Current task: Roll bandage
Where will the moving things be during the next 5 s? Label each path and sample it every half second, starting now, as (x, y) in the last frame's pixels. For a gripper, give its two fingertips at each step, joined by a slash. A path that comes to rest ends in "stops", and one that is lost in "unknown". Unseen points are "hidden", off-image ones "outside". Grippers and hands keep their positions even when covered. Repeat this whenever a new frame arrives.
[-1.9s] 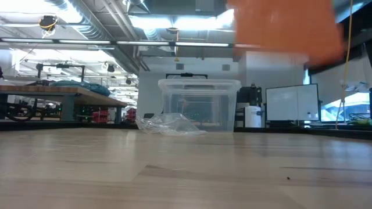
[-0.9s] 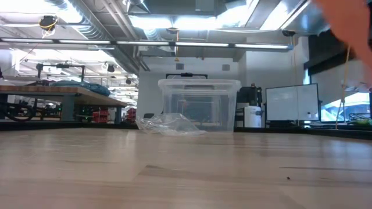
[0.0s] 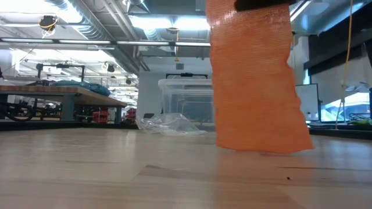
orange bandage: (257, 75) hidden hidden hidden hidden hidden (216, 9) (224, 19) (219, 15) (221, 24) (225, 39)
robot's left gripper: outside outside outside outside outside outside outside outside outside (192, 21)/(192, 21) (190, 31)/(190, 31)
robot's right gripper: (237, 9)/(237, 9) outside outside outside outside outside (216, 34)/(217, 35) (229, 39)/(231, 45) (222, 28)/(227, 34) (234, 33)/(241, 42) (242, 58)/(248, 65)

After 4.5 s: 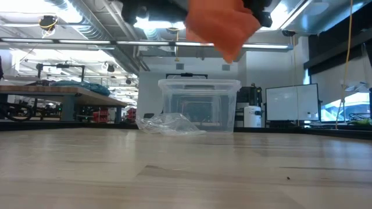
orange bandage: (221, 24) (225, 39) (229, 55) (233, 70) (234, 66) (238, 55) (243, 33) (230, 19) hidden hidden (235, 43)
robot's left gripper: (192, 21)/(192, 21) (190, 31)/(190, 31) outside outside outside outside outside outside outside outside outside
robot's right gripper: (234, 33)/(241, 42) (242, 58)/(248, 65) (278, 30)/(276, 42) (268, 12)/(265, 20) outside/(246, 2) outside outside outside outside outside outside

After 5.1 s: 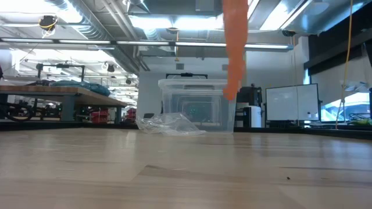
orange bandage: (235, 43) (218, 49) (202, 55) (186, 59) (180, 59) (183, 59) (193, 58) (205, 53) (214, 26) hidden hidden
robot's right gripper: outside (213, 8)/(213, 9) outside/(215, 5) outside (219, 7)/(219, 23) (196, 24)/(199, 37) (201, 26)/(201, 26) outside outside outside outside

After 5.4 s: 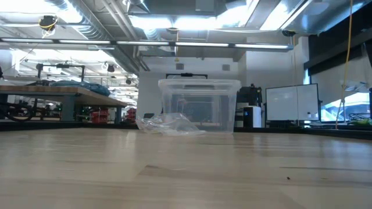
orange bandage: hidden hidden (195, 4) (196, 9) (206, 12) (200, 15) (190, 25) (187, 41) (199, 34) (219, 15) (224, 25)
robot's left gripper: outside outside outside outside outside (173, 1)/(173, 1) (169, 8)/(169, 7) (168, 5)/(168, 5) outside outside outside
robot's right gripper: outside outside (197, 4)/(202, 10) (199, 1)/(206, 12) (214, 20)/(221, 27) (207, 21)/(216, 28) (209, 30)/(218, 34) (216, 28)/(223, 34) outside (264, 18)/(262, 31) (256, 14)/(255, 29)

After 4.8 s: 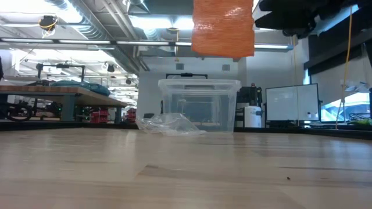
orange bandage: (223, 27) (226, 23) (228, 19) hidden hidden hidden hidden hidden hidden hidden hidden
robot's right gripper: (260, 8)/(256, 24) (245, 17)/(243, 34) (233, 32)/(233, 34) (241, 20)/(240, 20) outside outside outside outside outside outside outside

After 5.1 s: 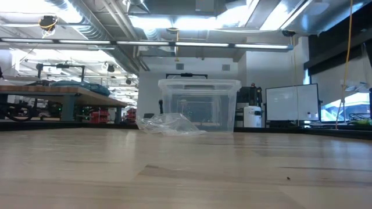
orange bandage: hidden hidden hidden hidden hidden hidden hidden hidden hidden (234, 2) (225, 9)

